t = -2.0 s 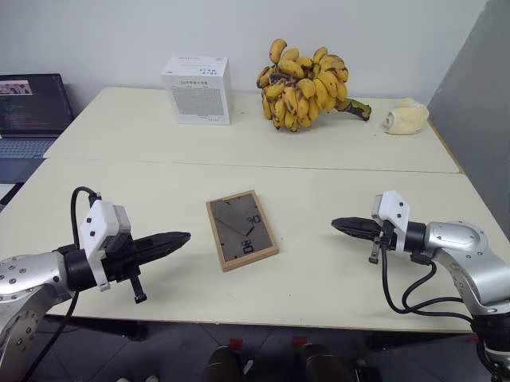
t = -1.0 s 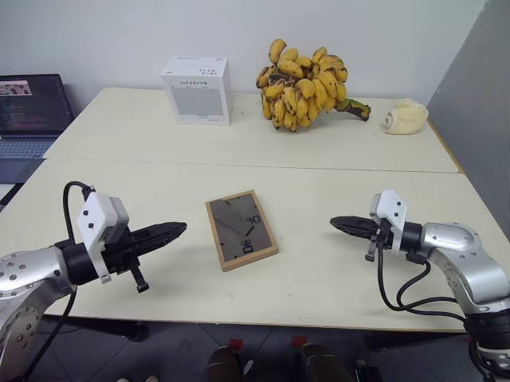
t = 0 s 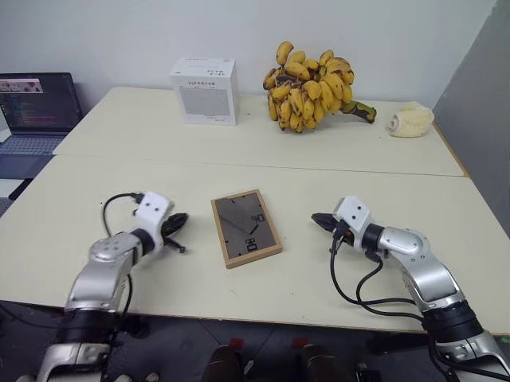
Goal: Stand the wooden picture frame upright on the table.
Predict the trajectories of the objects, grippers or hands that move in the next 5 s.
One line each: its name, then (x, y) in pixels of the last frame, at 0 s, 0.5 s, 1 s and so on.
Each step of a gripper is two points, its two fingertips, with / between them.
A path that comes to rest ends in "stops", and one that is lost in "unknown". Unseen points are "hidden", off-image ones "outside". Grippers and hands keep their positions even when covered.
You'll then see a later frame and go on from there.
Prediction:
wooden picture frame: (247, 228) (264, 223) (270, 226) (270, 226) (270, 226) (270, 226) (267, 228) (266, 228) (261, 230) (263, 230) (265, 230)
left gripper: (188, 216)/(186, 214) (238, 214)/(236, 212) (227, 230)/(226, 228) (224, 226)/(222, 225) (237, 225)/(235, 226) (249, 229)/(245, 232) (259, 231)/(253, 234) (261, 230)/(254, 233) (241, 240)/(236, 241) (241, 235)/(237, 237) (245, 230)/(241, 233)
right gripper: (312, 216)/(313, 214) (317, 216)/(318, 214) (326, 224)/(328, 221) (328, 228)/(330, 226) (324, 230)/(325, 228) (312, 228)/(314, 225) (291, 222)/(292, 220) (292, 221)/(294, 219) (318, 228)/(320, 226) (315, 231)/(317, 229) (291, 231)/(292, 229)

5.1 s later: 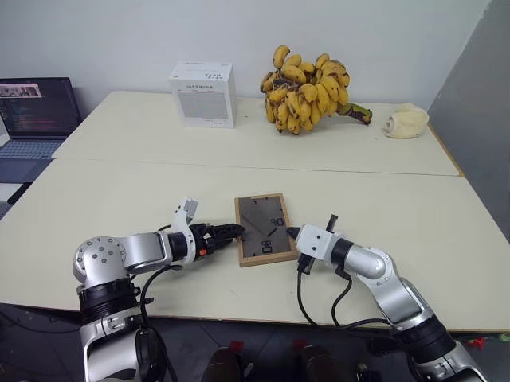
wooden picture frame: (265, 230) (260, 230) (255, 228) (257, 227) (260, 225) (262, 223) (260, 182) (263, 155) (274, 153) (283, 153) (282, 151)
left gripper: (245, 229)/(241, 232) (242, 237)/(238, 240) (247, 242)/(241, 245) (250, 240)/(244, 244) (250, 239)/(244, 243) (251, 237)/(245, 241) (245, 205)/(238, 205) (244, 186)/(237, 183) (253, 186)/(246, 183) (264, 185)/(257, 182) (265, 181)/(257, 177)
right gripper: (286, 231)/(287, 228) (299, 224)/(300, 221) (281, 229)/(282, 227) (283, 226)/(284, 223) (287, 224)/(287, 221) (302, 219)/(304, 216) (328, 183)/(330, 181) (313, 152)/(320, 145) (286, 140)/(300, 129) (273, 137)/(291, 127) (274, 141)/(298, 131)

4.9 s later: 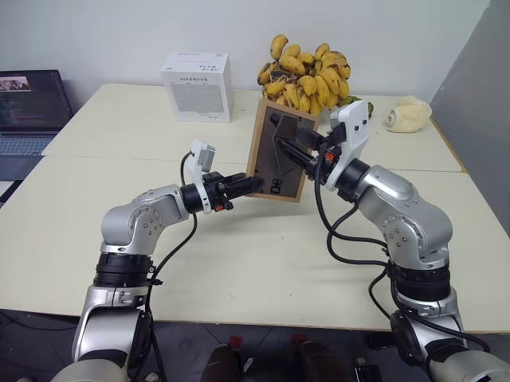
wooden picture frame: (281, 151) (287, 149) (284, 149) (280, 150) (293, 141) (294, 144) (290, 140) (283, 169) (269, 186) stops
left gripper: (264, 181)/(257, 177) (269, 179)/(261, 174) (266, 178)/(259, 174) (264, 178)/(257, 174) (271, 171)/(264, 167) (273, 172)/(266, 167) (271, 166)/(264, 162) (264, 192)/(257, 189) (249, 207)/(241, 208) stops
right gripper: (276, 138)/(296, 131) (269, 151)/(304, 134) (276, 153)/(302, 133) (278, 154)/(302, 132) (286, 154)/(310, 135) (280, 147)/(313, 128) (286, 149)/(314, 129) (330, 163)/(352, 135) (326, 192)/(335, 165) (308, 180)/(319, 156) (306, 176)/(314, 156)

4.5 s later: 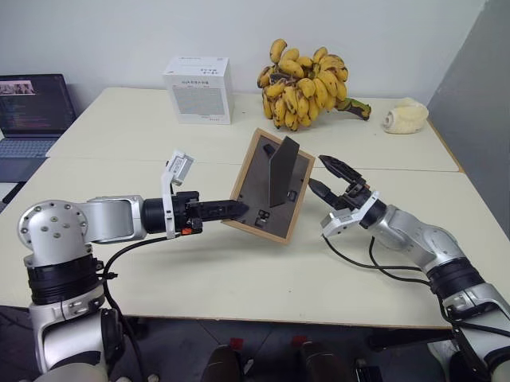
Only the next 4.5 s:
wooden picture frame: (270, 186) (271, 186) (273, 185) (273, 185) (269, 184) (255, 176) (232, 191) (233, 208) stops
left gripper: (249, 208)/(241, 209) (250, 207)/(242, 209) (251, 206)/(243, 208) (253, 205)/(245, 207) (245, 209)/(234, 208) (201, 235)/(184, 222) (186, 252)/(164, 239) (178, 244)/(156, 229) (198, 232)/(177, 216) (212, 220)/(194, 204)
right gripper: (308, 180)/(319, 156) (306, 176)/(314, 156) (304, 171)/(308, 157) (302, 169)/(304, 158) (298, 173)/(299, 160) (281, 186)/(284, 170) (245, 231)/(251, 217) (241, 243)/(247, 230) (269, 251)/(275, 235) (298, 249)/(304, 230)

